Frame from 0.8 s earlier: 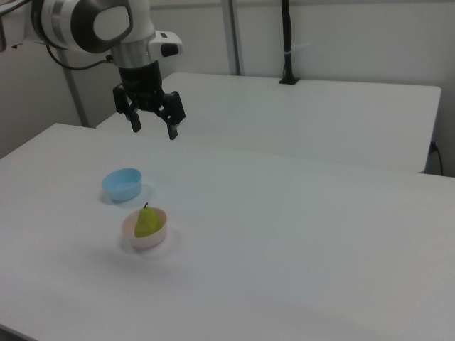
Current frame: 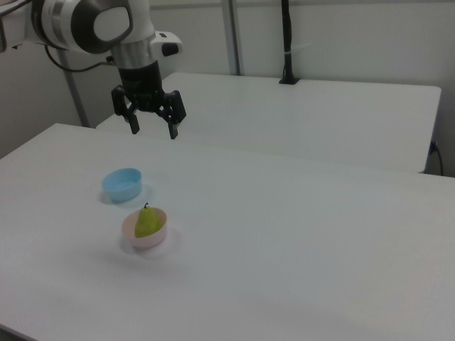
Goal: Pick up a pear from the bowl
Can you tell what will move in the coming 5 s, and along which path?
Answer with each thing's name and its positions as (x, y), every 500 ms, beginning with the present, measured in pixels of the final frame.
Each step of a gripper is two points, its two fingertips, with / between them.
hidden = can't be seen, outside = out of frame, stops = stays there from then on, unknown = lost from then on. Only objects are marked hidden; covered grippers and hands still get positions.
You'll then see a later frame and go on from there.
green pear: (148, 224) (148, 224) (148, 224) (147, 222) (146, 220) (145, 216) (139, 171) (166, 158) (217, 166) (246, 185) (264, 211)
gripper: (174, 137)/(138, 133) (164, 154)/(126, 157) (160, 194)/(126, 196) (163, 216)/(129, 217) (158, 225)/(138, 226) (156, 216)/(136, 217) (151, 165)/(130, 165) (165, 146)/(144, 145) (226, 157)/(204, 156) (277, 194)/(256, 191) (287, 225)/(267, 221)

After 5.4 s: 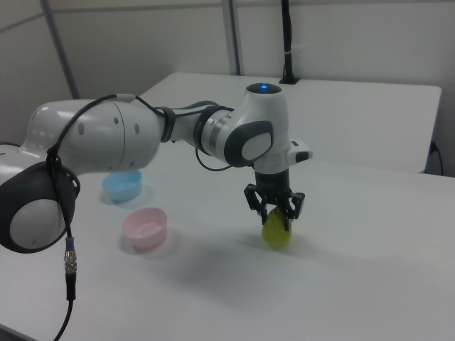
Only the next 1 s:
gripper: (289, 230)/(268, 225) (299, 204)/(264, 199) (228, 143)/(195, 139)

